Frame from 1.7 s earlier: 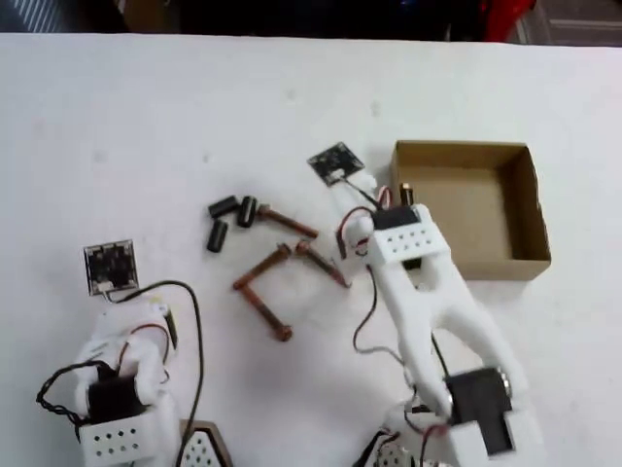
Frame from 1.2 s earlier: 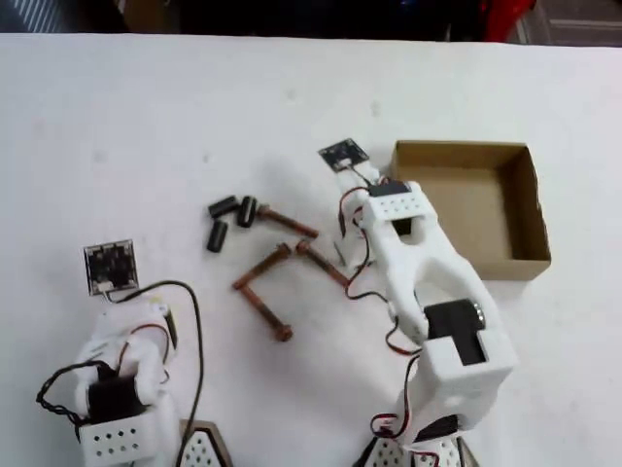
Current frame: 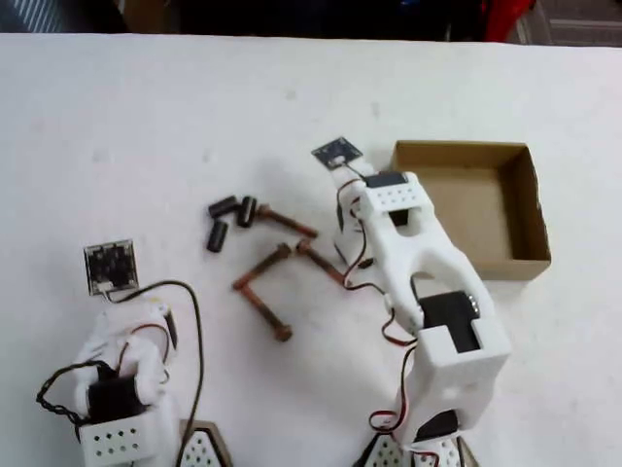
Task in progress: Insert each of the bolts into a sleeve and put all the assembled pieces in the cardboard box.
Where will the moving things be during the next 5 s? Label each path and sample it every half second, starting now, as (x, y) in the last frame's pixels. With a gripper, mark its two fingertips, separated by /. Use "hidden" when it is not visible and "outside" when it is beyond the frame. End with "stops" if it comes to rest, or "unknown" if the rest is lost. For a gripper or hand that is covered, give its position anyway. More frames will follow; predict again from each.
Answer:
black sleeve: (364, 261) hidden hidden hidden hidden (381, 244) (393, 233) stops
left gripper: (142, 300)/(152, 298) (145, 299)/(154, 297) (147, 298)/(157, 297) (149, 295)/(158, 295) (144, 287)/(154, 288) (138, 277)/(147, 278) (127, 263)/(136, 263) (132, 255)/(142, 257) (174, 262)/(182, 271) (209, 279)/(212, 296) (229, 265)/(232, 290)
right gripper: (359, 264)/(373, 256) (363, 261)/(378, 253) (367, 258)/(384, 251) (370, 256)/(388, 249) (366, 254)/(386, 247) (369, 247)/(391, 242) (380, 233)/(403, 231) stops

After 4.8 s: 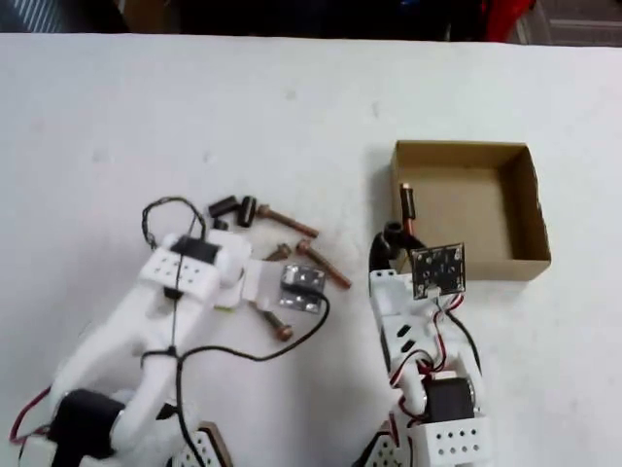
black sleeve: (393, 233) (393, 235) (393, 235) (393, 235) (393, 235) (393, 235) (393, 235) (392, 236) (380, 243) (372, 242) (350, 232)
rusty bolt: (262, 267) (262, 267) (262, 267) (262, 267) (262, 267) (262, 267) (262, 265) (263, 264) hidden (240, 245) hidden
left gripper: (222, 275)/(224, 300) (243, 246)/(248, 270) (257, 231)/(264, 254) (263, 234)/(272, 256) (268, 236)/(279, 257) (270, 247)/(281, 267) (272, 249)/(282, 263) (273, 247)/(283, 260) (266, 235)/(278, 247) (246, 225)/(260, 235) (222, 222)/(238, 228)
right gripper: (380, 233)/(403, 232) (380, 235)/(403, 233) (380, 235)/(403, 233) (380, 235)/(403, 233) (380, 235)/(403, 233) (380, 235)/(403, 233) (380, 235)/(403, 233) (379, 236)/(403, 234) (368, 245)/(391, 241) (360, 244)/(383, 240) (338, 235)/(360, 228)

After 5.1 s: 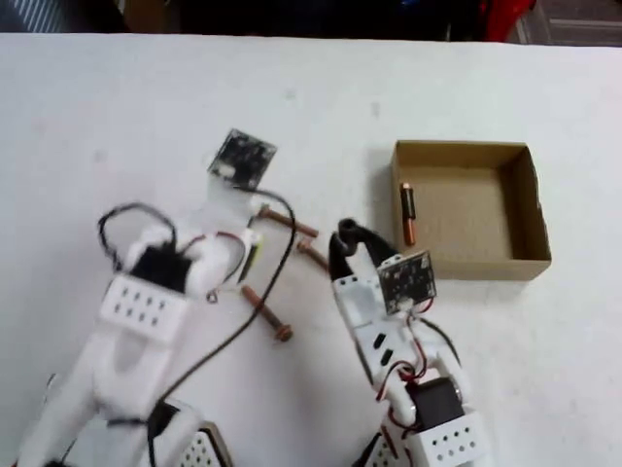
black sleeve: (347, 231) (319, 229) (296, 239) (294, 247) (293, 249) (293, 250) (294, 250) (294, 250) (294, 251) hidden hidden
rusty bolt: hidden (205, 196) (208, 166) (253, 164) (268, 170) (272, 180) (279, 186) (281, 195) (285, 204) (290, 228) (293, 237)
left gripper: (219, 222)/(235, 228) (197, 192)/(218, 191) (199, 158)/(223, 161) (244, 156)/(269, 161) (258, 162)/(283, 168) (263, 172)/(287, 177) (269, 178)/(294, 184) (272, 186)/(296, 193) (275, 196)/(299, 202) (280, 223)/(304, 229) (284, 218)/(322, 234)
right gripper: (335, 233)/(357, 226) (306, 232)/(329, 223) (283, 243)/(307, 230) (281, 250)/(306, 235) stops

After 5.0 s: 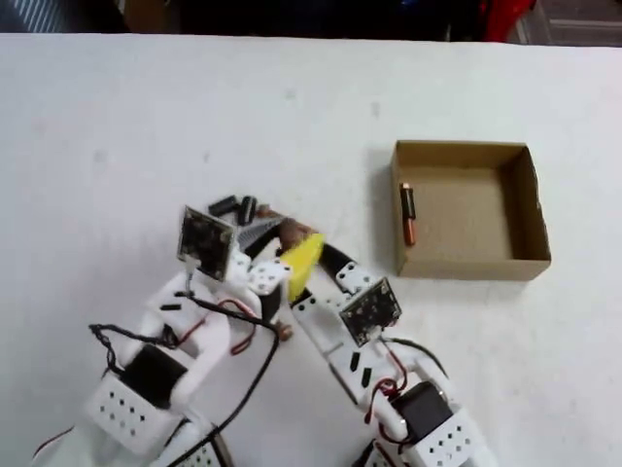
black sleeve: hidden (300, 252) (301, 251) (318, 246) (377, 230) (443, 200) hidden hidden hidden (424, 209) hidden
rusty bolt: (293, 237) (297, 240) (301, 242) (318, 236) (378, 219) (444, 195) (459, 198) (445, 211) (429, 220) (425, 222) hidden
left gripper: (284, 218)/(322, 234) (250, 187)/(311, 205) (190, 173)/(223, 181) (138, 194)/(145, 195) (145, 235)/(152, 236) (162, 271)/(171, 270) (168, 300)/(178, 300) (170, 311)/(181, 312) stops
right gripper: (281, 253)/(306, 237) (286, 250)/(310, 236) (289, 248)/(313, 235) (306, 242)/(330, 231) (363, 227)/(390, 219) (429, 200)/(455, 198) (448, 193)/(469, 193) (437, 202)/(456, 201) (420, 210)/(439, 209) (424, 176)/(451, 175) (380, 161)/(410, 155)

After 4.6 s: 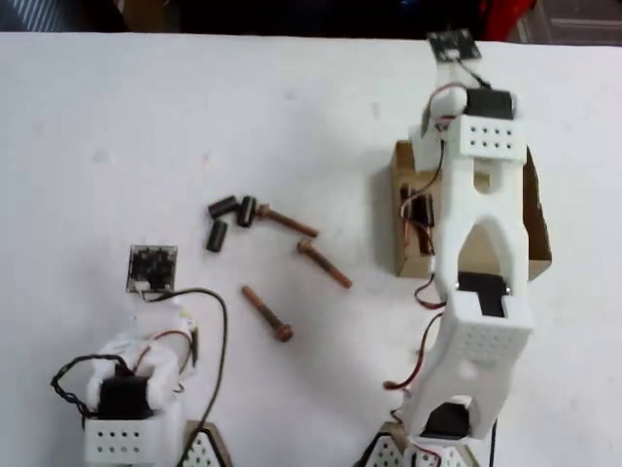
left gripper: (170, 311)/(181, 312) (170, 311)/(181, 312) (170, 311)/(181, 312) (159, 310)/(169, 310) (153, 308)/(163, 308) (147, 310)/(156, 308) stops
right gripper: (426, 167)/(455, 166) (369, 160)/(399, 153) (312, 152)/(343, 139) (293, 191)/(320, 174) (286, 204)/(313, 190) (255, 215)/(283, 204) (236, 217)/(264, 207) (236, 211)/(263, 204) (237, 211)/(259, 206) (245, 209)/(265, 203) (257, 203)/(276, 196)

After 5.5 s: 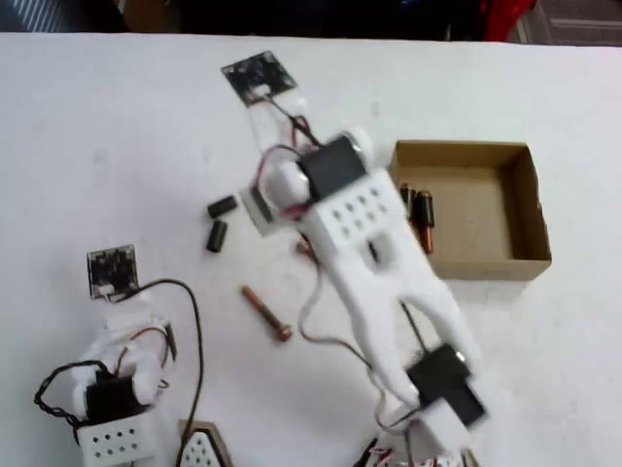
black sleeve: hidden (329, 250) (363, 255) hidden hidden hidden (358, 255) (358, 255) (358, 255) (357, 254) hidden
right gripper: (269, 197)/(288, 190) (322, 254)/(339, 245) (355, 260)/(371, 251) (360, 259)/(375, 250) (355, 260)/(370, 251) (352, 259)/(368, 250) (350, 259)/(365, 250) (350, 259)/(365, 250) (350, 259)/(365, 250) (352, 243)/(368, 235) (358, 222)/(374, 213)

